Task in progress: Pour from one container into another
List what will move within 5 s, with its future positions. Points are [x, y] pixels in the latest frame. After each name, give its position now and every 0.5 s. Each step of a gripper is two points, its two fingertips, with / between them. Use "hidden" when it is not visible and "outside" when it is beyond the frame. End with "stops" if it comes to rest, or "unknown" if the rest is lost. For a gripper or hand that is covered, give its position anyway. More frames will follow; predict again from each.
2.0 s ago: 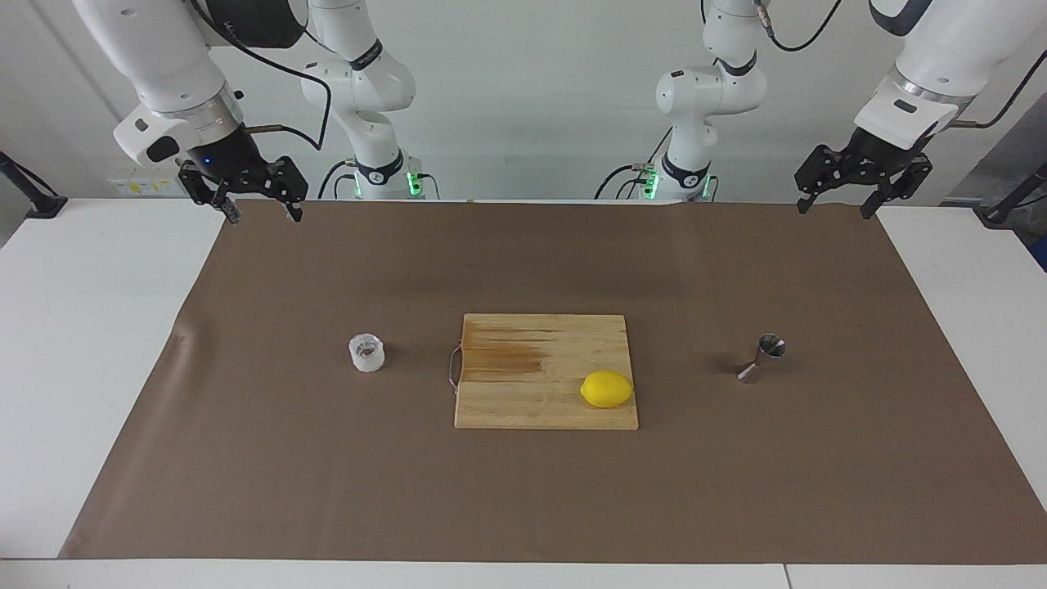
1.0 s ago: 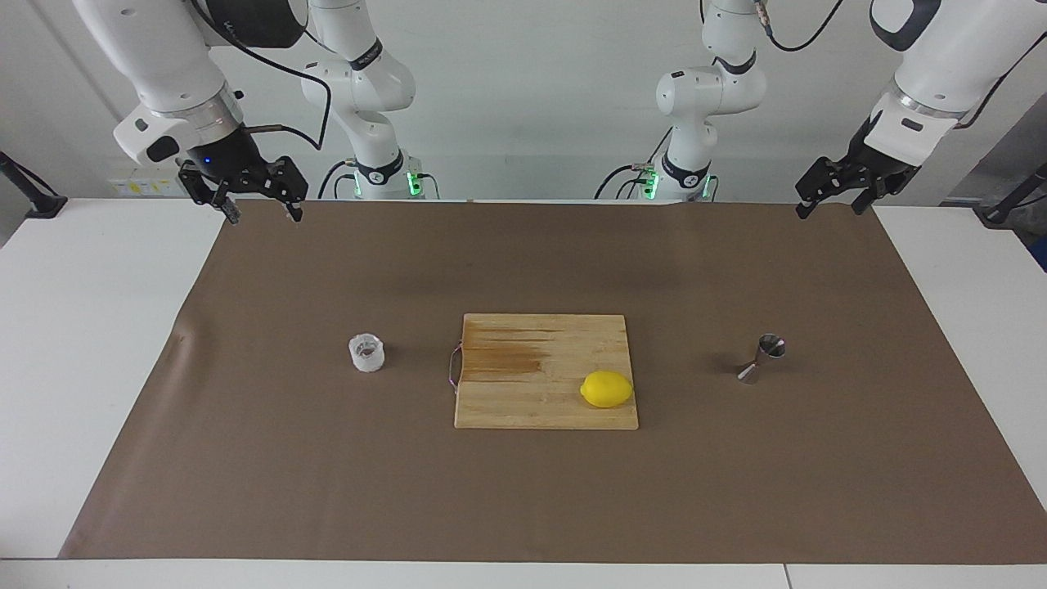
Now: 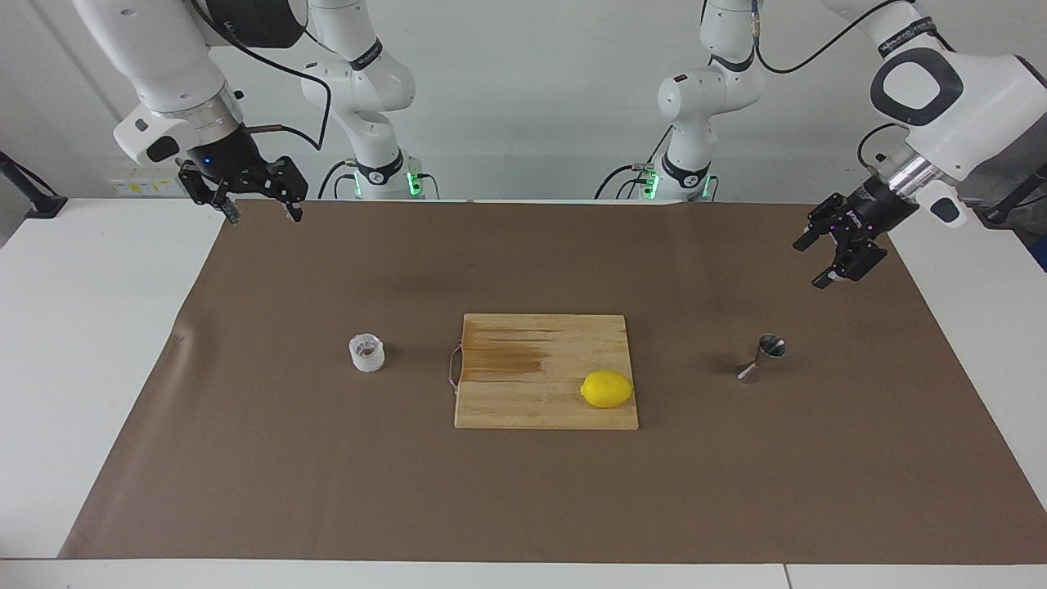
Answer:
robot's left gripper: [820, 284]/[800, 250] [841, 324]/[799, 289] [822, 337]/[779, 306] [805, 352]/[761, 323] [797, 357]/[753, 329] [800, 359]/[755, 333] [796, 362]/[752, 337] stops

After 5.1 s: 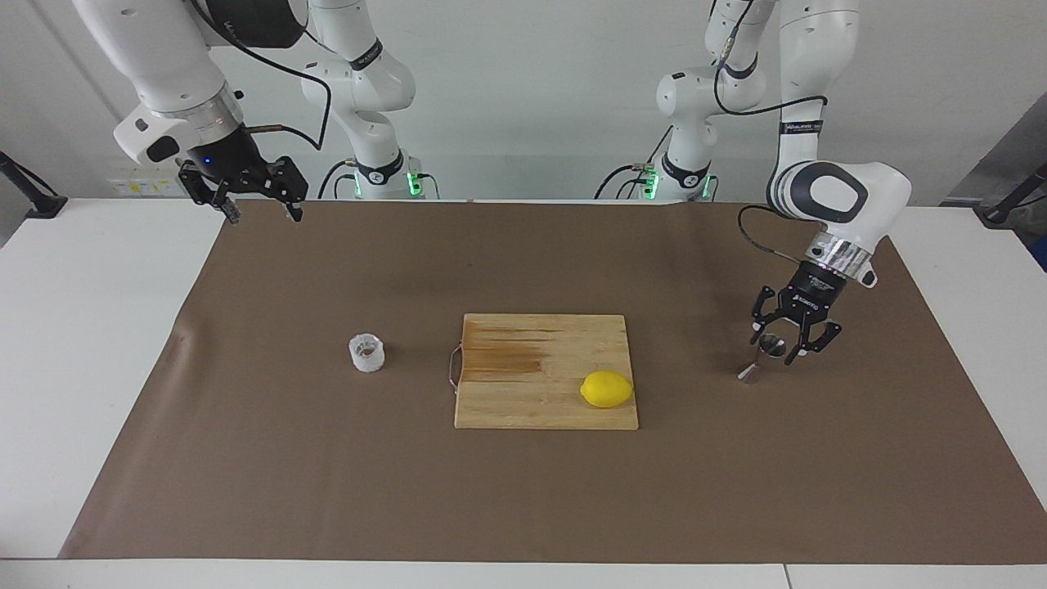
metal jigger: [761, 358] [761, 358] [760, 361] [739, 361] [693, 350] [619, 335] [556, 333] [525, 339] [513, 344] stops
robot's left gripper: [790, 364]/[756, 345] [786, 363]/[760, 348] [785, 363]/[760, 348] [775, 365]/[749, 348] [720, 355]/[695, 334] [635, 337]/[613, 316] [562, 327]/[542, 306] [531, 341]/[512, 323] [519, 347]/[501, 330] [531, 351]/[503, 327] [531, 344]/[498, 313]

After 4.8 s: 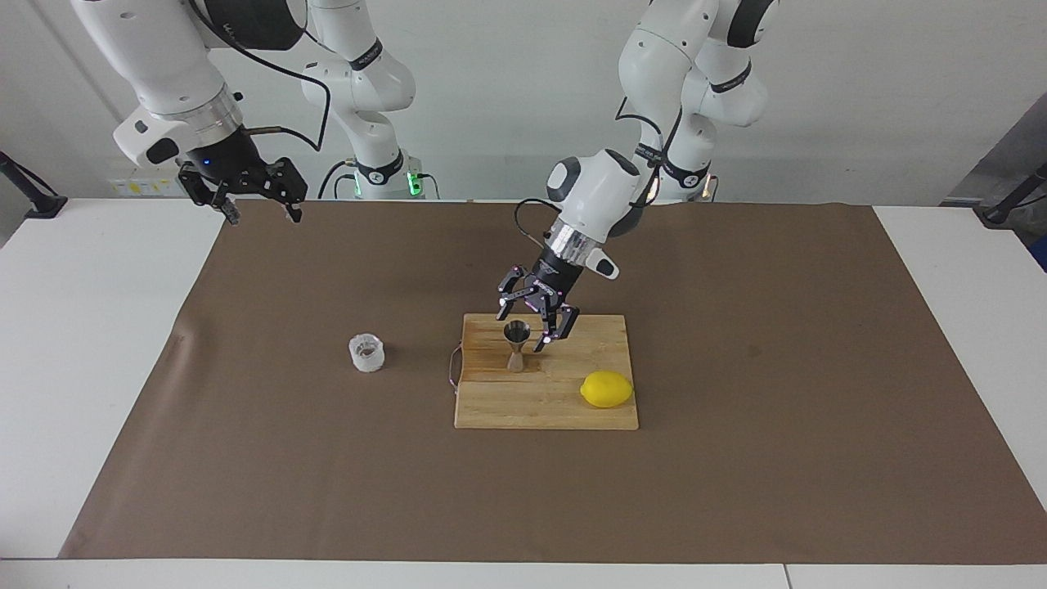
robot's left gripper: [535, 350]/[501, 321] [553, 337]/[520, 302] [611, 353]/[592, 316] [674, 364]/[678, 331] [713, 353]/[749, 334] [750, 325]/[800, 319] [768, 273]/[821, 270] [777, 234]/[833, 233] [787, 231]/[842, 231] [777, 222]/[831, 222] [777, 222]/[831, 221]
robot's right gripper: [238, 219]/[296, 217] [252, 254]/[309, 236] [279, 293]/[315, 257] [317, 342]/[328, 301] [318, 356]/[328, 316] [340, 364]/[346, 326] [351, 371]/[357, 334] [365, 373]/[371, 337] [368, 370]/[372, 345] [369, 367]/[372, 348] [387, 368]/[390, 349]

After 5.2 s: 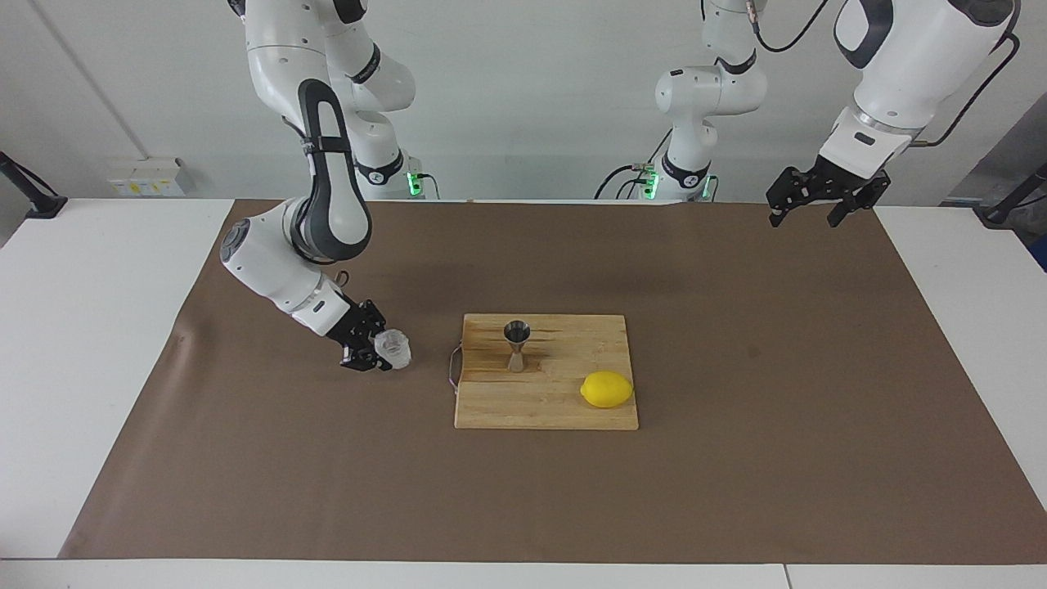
small clear glass cup: [391, 349] [416, 345] [443, 337] [465, 328] [479, 323] [485, 323] [490, 327] stops
robot's right gripper: [389, 368]/[393, 349] [412, 365]/[417, 345] [432, 359]/[438, 338] [455, 345]/[462, 324] [462, 341]/[468, 321] [467, 340]/[471, 321] [473, 345]/[473, 326] [480, 346]/[477, 329] stops

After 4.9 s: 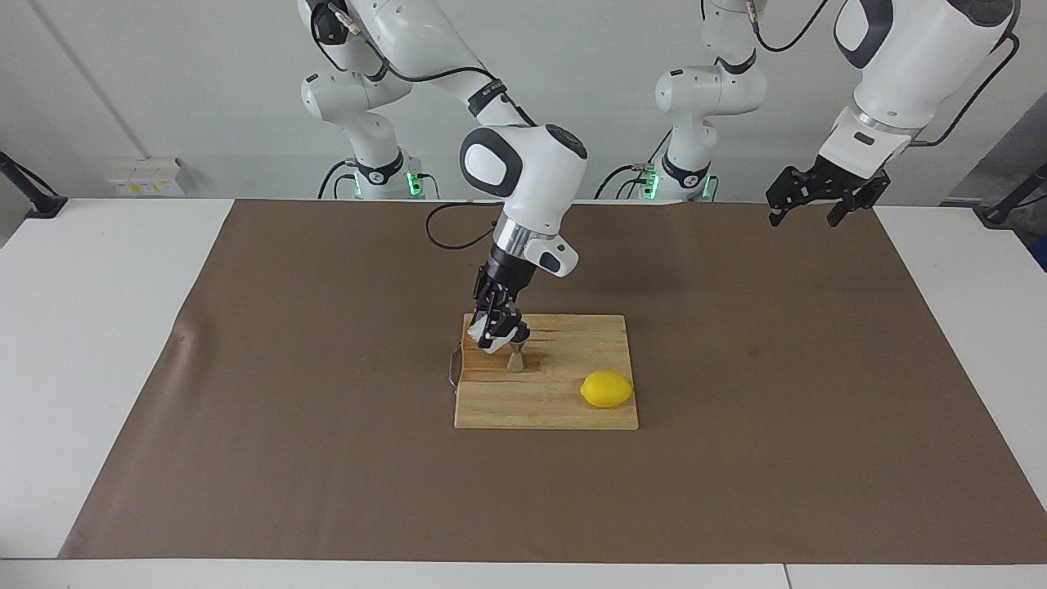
small clear glass cup: [492, 332] [494, 331] [494, 329] [494, 327] [493, 326] [484, 327] [462, 336] [427, 343] [391, 344] [370, 346] [363, 348]
robot's right gripper: [484, 346]/[477, 330] [485, 345]/[477, 329] [486, 343]/[478, 327] [485, 340]/[480, 324] [482, 340]/[481, 322] [472, 344]/[473, 325] [449, 356]/[451, 336] [418, 364]/[421, 343] [386, 363]/[388, 344] [362, 365]/[365, 347] [359, 370]/[363, 343]

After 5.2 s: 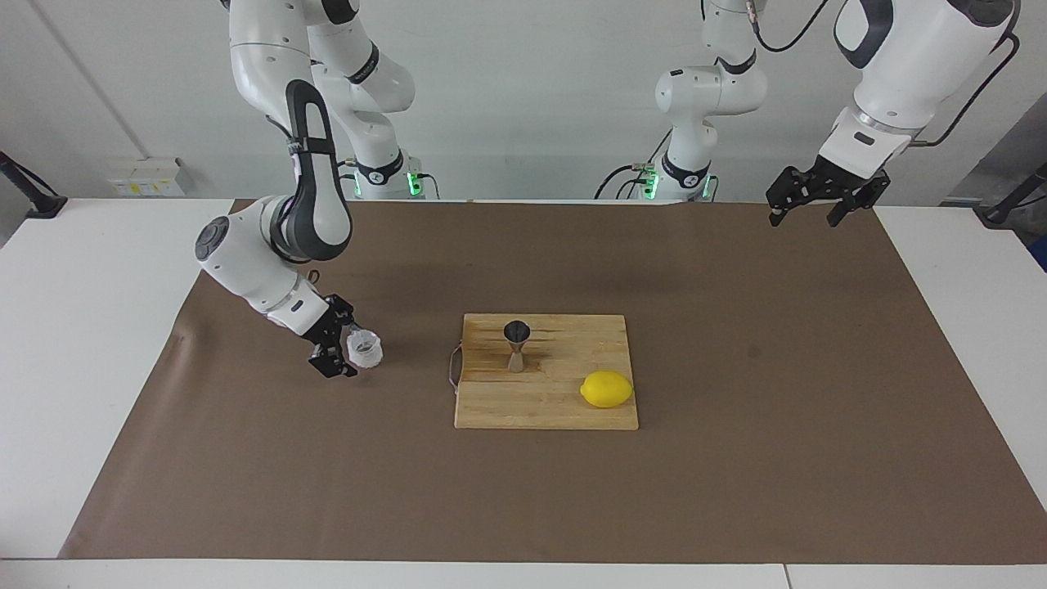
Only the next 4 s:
robot's right gripper: [354, 373]/[360, 337] [338, 360]/[350, 322] [320, 326]/[348, 287] [289, 282]/[341, 256] [268, 252]/[329, 246] [266, 241]/[325, 244] [247, 233]/[303, 239] [238, 230]/[294, 237] unknown

